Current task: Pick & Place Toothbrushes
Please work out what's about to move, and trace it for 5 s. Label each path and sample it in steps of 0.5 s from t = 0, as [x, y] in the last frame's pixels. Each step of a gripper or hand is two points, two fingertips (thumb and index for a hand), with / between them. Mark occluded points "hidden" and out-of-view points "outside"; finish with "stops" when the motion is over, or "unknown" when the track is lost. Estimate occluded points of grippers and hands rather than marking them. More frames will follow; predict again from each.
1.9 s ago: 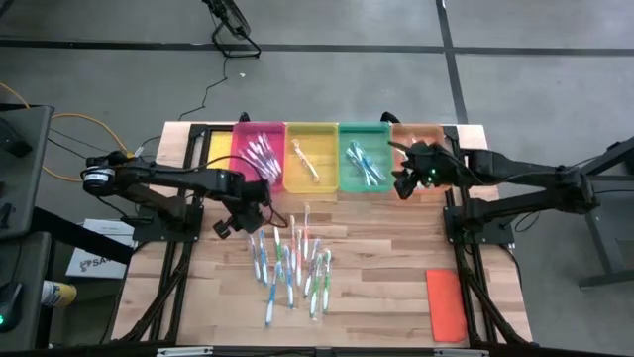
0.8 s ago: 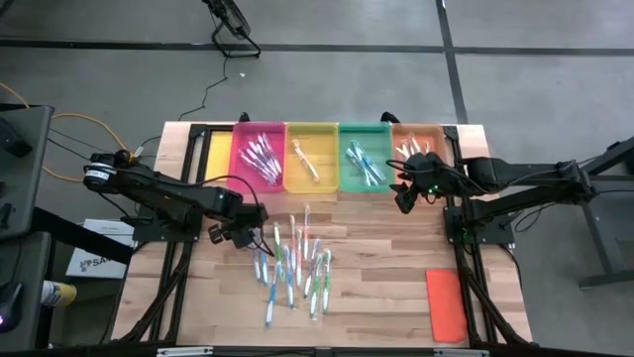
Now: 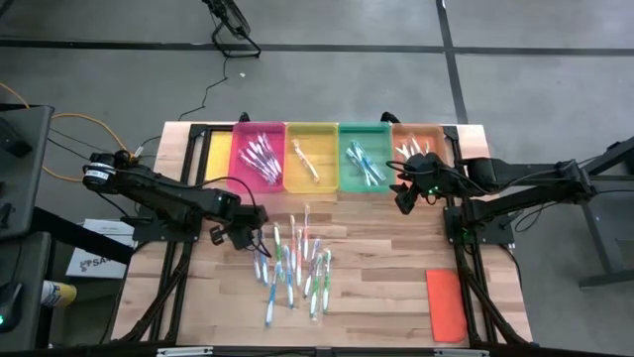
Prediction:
purple wrapped toothbrush: [254, 257] [254, 257] [255, 254] [263, 239] [264, 210] [261, 179] [261, 163] [258, 162] stops
human hand on the left: outside outside outside outside outside outside [197, 355]/[192, 345] [207, 350]/[207, 331] [211, 348]/[213, 324] [203, 353]/[200, 334] outside
robot's left gripper: [252, 231]/[248, 232] [249, 233]/[248, 233] [248, 231]/[248, 231] [254, 218]/[254, 218] [250, 181]/[250, 181] [247, 148]/[247, 149] [248, 132]/[248, 132] [255, 133]/[255, 134] [260, 130]/[250, 135] [257, 121]/[248, 127] [260, 145]/[255, 151]
robot's right gripper: [390, 186]/[398, 177] [391, 188]/[398, 178] [388, 197]/[395, 187] [380, 208]/[387, 198] [380, 208]/[387, 199] [380, 207]/[387, 198] [380, 207]/[386, 197] [378, 207]/[385, 197] [378, 207]/[385, 197] [378, 207]/[384, 198] [367, 210]/[373, 201]

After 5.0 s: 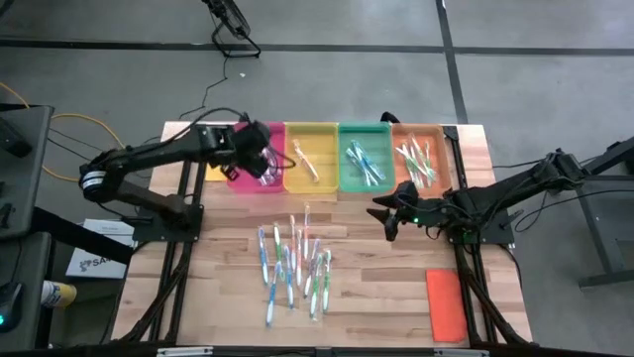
blue wrapped toothbrush: [263, 257] [263, 257] [263, 257] [263, 257] [263, 257] [263, 257] [262, 256] [259, 249] [286, 219] [309, 184] [325, 165]
robot's left gripper: [260, 145]/[255, 151] [256, 179]/[252, 184] [252, 199]/[248, 204] [253, 215]/[247, 218] [259, 232]/[248, 234] [270, 236]/[257, 237] [260, 236]/[256, 236] [249, 227]/[249, 227] [275, 199]/[275, 199] [304, 173]/[304, 174] [325, 161]/[325, 162]
robot's right gripper: [367, 210]/[373, 201] [341, 238]/[345, 228] [331, 242]/[339, 236] [337, 244]/[346, 238] [338, 245]/[347, 238] [339, 248]/[348, 241] [340, 250]/[348, 243] [347, 242]/[355, 233] [360, 224]/[368, 214] [354, 207]/[360, 197] [345, 183]/[350, 171]

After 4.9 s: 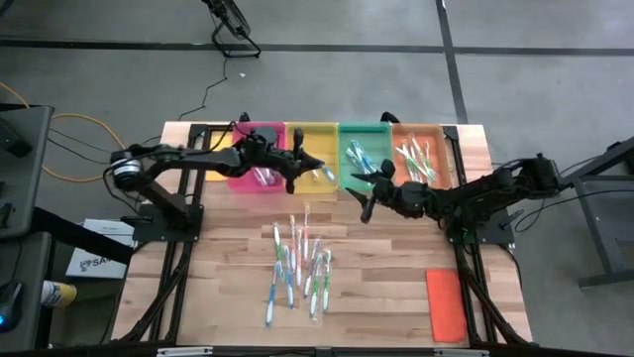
blue wrapped toothbrush: [323, 167] [334, 157] [345, 156] [349, 155] [353, 149] [363, 146] [360, 150] [352, 163] [356, 167] stops
robot's left gripper: [323, 164]/[323, 165] [335, 157]/[334, 158] [344, 157]/[344, 157] [344, 157]/[344, 158] [343, 153]/[341, 160] [328, 145]/[324, 157] [322, 151]/[318, 163] [310, 159]/[306, 168] [297, 183]/[292, 189] [297, 188]/[292, 194] [296, 188]/[292, 194]
robot's right gripper: [345, 188]/[351, 176] [342, 166]/[346, 153] [343, 157]/[346, 144] [346, 150]/[347, 144] [347, 144]/[348, 144] [356, 142]/[357, 141] [356, 148]/[356, 145] [357, 148]/[361, 136] [361, 171]/[365, 160] [350, 185]/[352, 172] [358, 165]/[363, 155]

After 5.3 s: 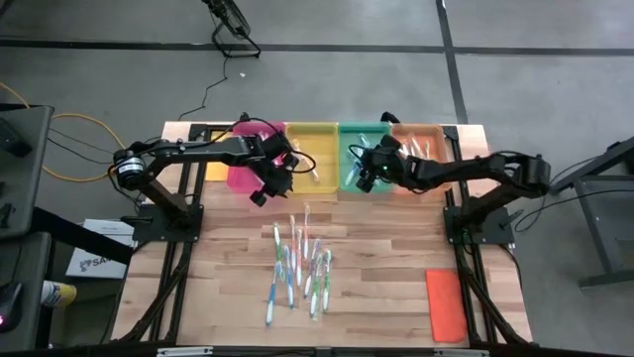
blue wrapped toothbrush: [272, 297] [272, 297] [272, 297] [272, 297] [272, 297] [278, 285] [293, 255] [308, 226] [321, 177] [333, 158] [340, 154]
robot's left gripper: [292, 191]/[287, 196] [275, 211]/[269, 215] [271, 252]/[263, 253] [278, 283]/[270, 282] [283, 292]/[272, 290] [277, 291]/[276, 291] [261, 260]/[261, 260] [298, 214]/[298, 214] [324, 174]/[324, 174] [327, 150]/[327, 150] [335, 149]/[335, 149]
robot's right gripper: [357, 161]/[363, 151] [355, 173]/[361, 162] [355, 195]/[359, 182] [355, 208]/[358, 195] [356, 218]/[358, 205] [359, 227]/[360, 213] [361, 227]/[363, 213] [347, 219]/[348, 205] [344, 200]/[348, 187] [334, 166]/[339, 153] [334, 160]/[337, 148]

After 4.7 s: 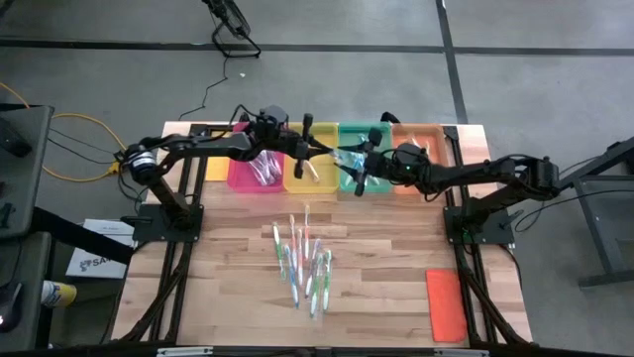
blue wrapped toothbrush: [338, 154] [342, 155] [354, 151] [359, 148] [364, 145] [364, 147] [358, 162] [357, 166] stops
robot's left gripper: [332, 150]/[332, 150] [335, 148]/[335, 148] [335, 145]/[333, 152] [331, 144]/[328, 153] [328, 147]/[325, 156] [328, 148]/[325, 157] stops
robot's right gripper: [334, 161]/[338, 148] [335, 158]/[336, 151] [341, 148]/[341, 146] [355, 142]/[355, 141] [358, 145]/[358, 142] [357, 148]/[357, 140] [360, 155]/[365, 141] [348, 174]/[350, 161] [345, 174]/[347, 163] [352, 160]/[352, 158] [341, 167]/[341, 167]

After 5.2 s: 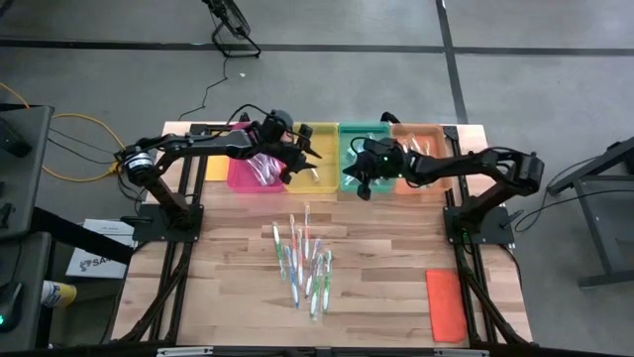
green wrapped toothbrush: [278, 251] [278, 251] [278, 251] [278, 251] [276, 251] [269, 252] [294, 231] [329, 206] [333, 200] stops
robot's left gripper: [322, 156]/[318, 165] [292, 197]/[284, 202] [280, 228]/[271, 230] [283, 236]/[274, 238] [281, 236]/[273, 238] [265, 236]/[264, 236] [284, 230]/[283, 230] [324, 196]/[323, 197] [332, 189]/[331, 190] [334, 188]/[334, 189] [335, 184]/[331, 192]
robot's right gripper: [342, 172]/[342, 172] [353, 174]/[353, 173] [355, 196]/[356, 185] [357, 218]/[358, 206] [361, 227]/[362, 215] [362, 226]/[363, 214] [359, 220]/[361, 208] [347, 214]/[347, 201] [337, 210]/[337, 196] [333, 215]/[332, 204] [333, 207]/[332, 206]

